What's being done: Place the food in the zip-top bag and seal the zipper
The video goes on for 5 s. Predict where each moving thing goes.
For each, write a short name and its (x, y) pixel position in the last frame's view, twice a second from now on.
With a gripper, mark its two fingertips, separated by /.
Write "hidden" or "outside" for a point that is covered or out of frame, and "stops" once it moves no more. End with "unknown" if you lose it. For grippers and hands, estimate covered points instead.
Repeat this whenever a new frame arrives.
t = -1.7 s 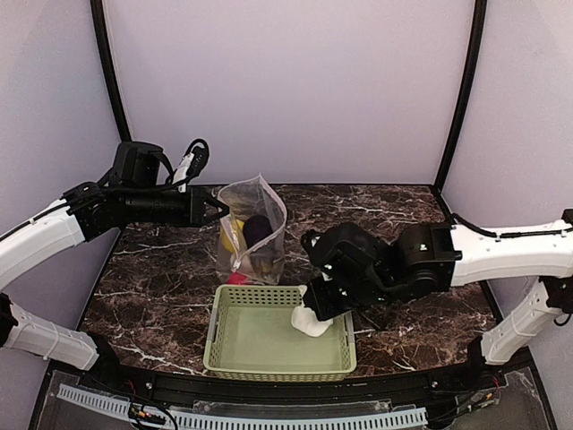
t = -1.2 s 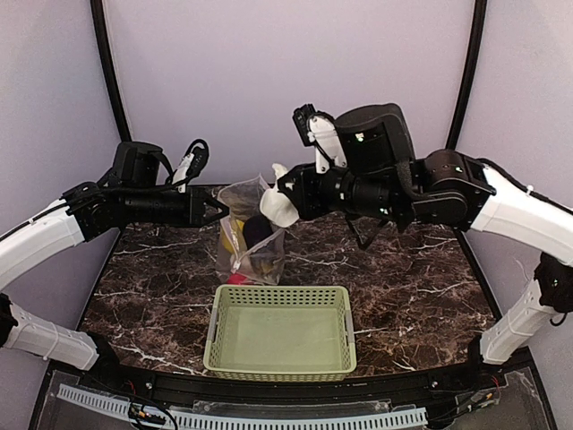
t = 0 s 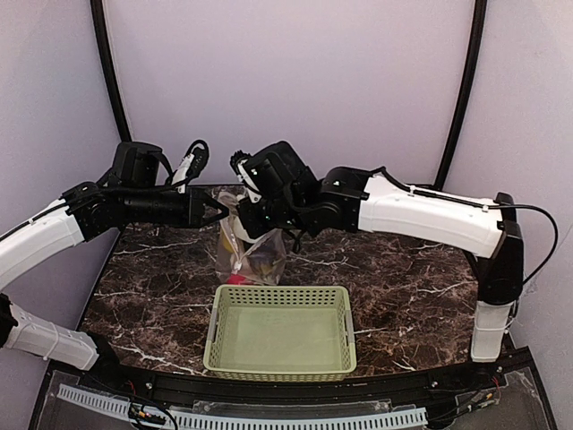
clear zip-top bag: (252, 236) (252, 235) (252, 233) (251, 233) (265, 231) (280, 228) (285, 227) (285, 227) (287, 226) (292, 226) (293, 226)
robot's left gripper: (227, 212)/(227, 212) (227, 211)/(227, 211) (226, 212)/(227, 212) (226, 211)/(226, 211) (228, 192)/(228, 192) (238, 180)/(240, 180) (226, 202)/(245, 210) (238, 224)/(255, 239) (248, 231)/(253, 235) (250, 229)/(252, 230) (253, 225)/(255, 226)
robot's right gripper: (243, 212)/(253, 207) (239, 208)/(264, 196) (277, 187)/(297, 182) (275, 214)/(290, 209) (280, 206)/(280, 206) (297, 190)/(297, 190) (300, 200)/(300, 200) (301, 199)/(301, 199) (301, 199)/(301, 199) (304, 175)/(330, 176) (314, 186)/(334, 183)

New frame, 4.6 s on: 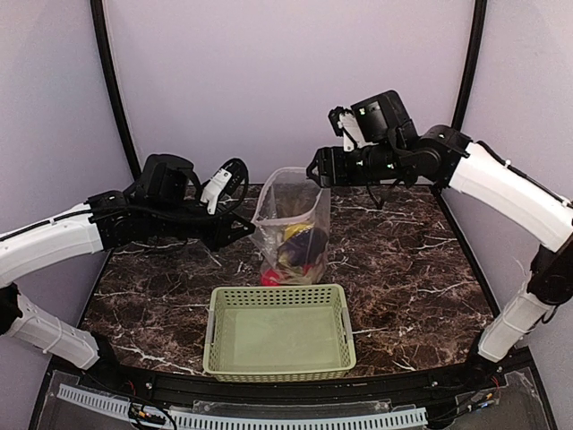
clear zip-top bag: (293, 226) (294, 226) (302, 228) (310, 229) (318, 231) (317, 232) (318, 233) (319, 233) stops
robot's left gripper: (252, 227)/(253, 229) (254, 223)/(255, 224) (259, 184)/(261, 186) (272, 204)/(274, 206) (273, 208)/(275, 210) (273, 208)/(275, 210) (259, 204)/(272, 219) (255, 217)/(265, 226) (268, 218)/(275, 224) (273, 212)/(278, 216) (279, 212)/(280, 213)
robot's right gripper: (307, 173)/(333, 173) (324, 182)/(333, 181) (356, 161)/(356, 161) (359, 184)/(381, 183) (336, 188)/(350, 179) (289, 214)/(299, 204) (290, 214)/(290, 214) (293, 214)/(293, 214) stops

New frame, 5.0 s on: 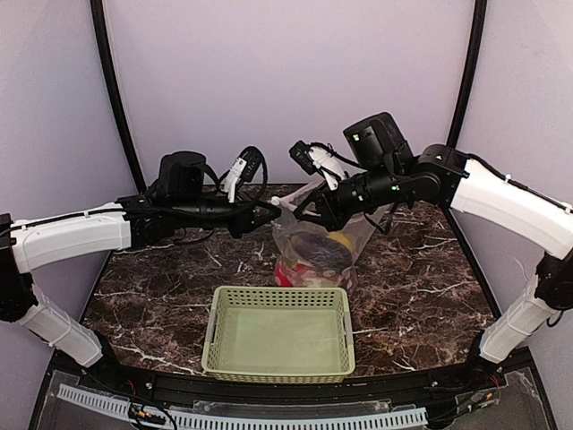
robot's left gripper: (279, 213)/(280, 213) (276, 214)/(277, 214) (249, 207)/(254, 210) (244, 207)/(252, 213) (243, 208)/(251, 213) (246, 209)/(256, 218) (267, 214)/(273, 222) (278, 209)/(280, 213) (283, 210)/(283, 210) stops
robot's right gripper: (296, 215)/(297, 213) (288, 192)/(298, 182) (270, 205)/(278, 194) (268, 211)/(275, 199) (263, 214)/(268, 204) (267, 212)/(268, 210) (279, 203)/(280, 202) (282, 199)/(283, 198) (283, 198)/(284, 197) (288, 199)/(289, 198) (293, 200)/(294, 199)

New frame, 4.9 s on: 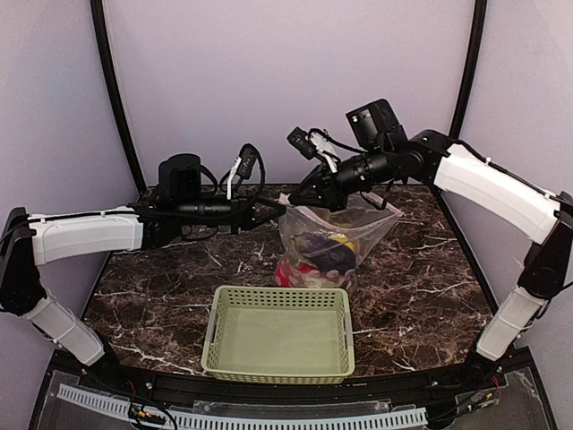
white garlic bulb: (310, 277) (307, 277) (303, 277) (302, 277) (300, 278) (297, 279) (297, 279) (296, 279) stops
clear zip-top bag: (329, 236) (324, 236) (320, 236) (316, 236) (313, 237) (316, 245) (316, 245) (315, 244) (314, 243) (312, 243) (308, 242)
robot's left gripper: (282, 208)/(282, 208) (280, 207)/(281, 207) (273, 203)/(273, 203) (268, 204)/(268, 204) (261, 204)/(261, 204) (253, 185)/(257, 188) (277, 199)/(283, 202) (284, 201)/(284, 201) (275, 197)/(275, 197) (268, 197)/(268, 197) (262, 195)/(262, 195)
robot's right gripper: (293, 199)/(293, 198) (298, 201)/(299, 200) (304, 200)/(304, 199) (303, 201)/(303, 200) (301, 202)/(302, 201) (310, 212)/(310, 211) (309, 213)/(310, 212) (310, 212)/(311, 211) (309, 210)/(310, 209) (305, 210)/(306, 208) (303, 209)/(304, 208)

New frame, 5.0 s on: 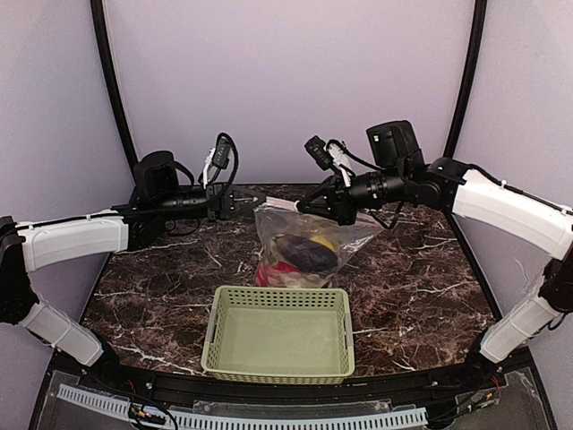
white garlic bulb: (292, 278) (277, 275) (254, 269) (251, 271) (251, 273) (251, 275) stops
clear zip-top bag: (308, 242) (292, 238) (268, 232) (265, 235) (264, 239) (262, 244) stops
robot's left gripper: (262, 195)/(262, 195) (256, 195)/(256, 195) (228, 176)/(228, 176) (227, 179)/(227, 179) (223, 187)/(223, 187) (219, 202)/(219, 202) (219, 205)/(219, 205) (234, 198)/(237, 202) (243, 214)/(244, 216) stops
robot's right gripper: (303, 209)/(303, 207) (300, 209)/(301, 208) (318, 218)/(328, 206) (303, 220)/(317, 204) (280, 204)/(296, 187) (259, 212)/(265, 198) (260, 220)/(260, 220) (259, 220)/(259, 220) (260, 216)/(260, 216) (258, 219)/(259, 212) (253, 215)/(253, 212)

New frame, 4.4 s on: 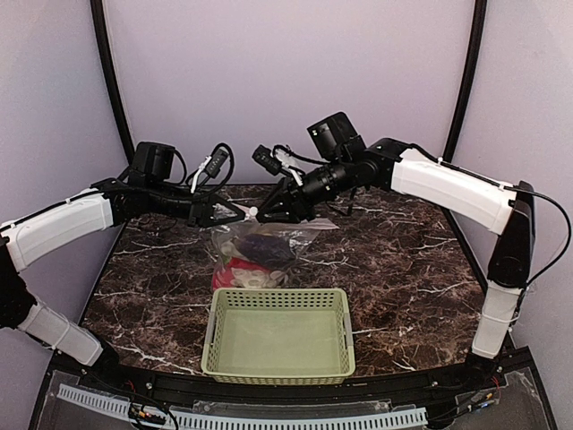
robot's right gripper: (258, 220)/(260, 213) (253, 214)/(254, 211) (252, 214)/(253, 213) (250, 213)/(250, 213) (249, 211)/(249, 210) (248, 209)/(249, 208) (251, 209)/(252, 209) (253, 211)/(253, 210) stops

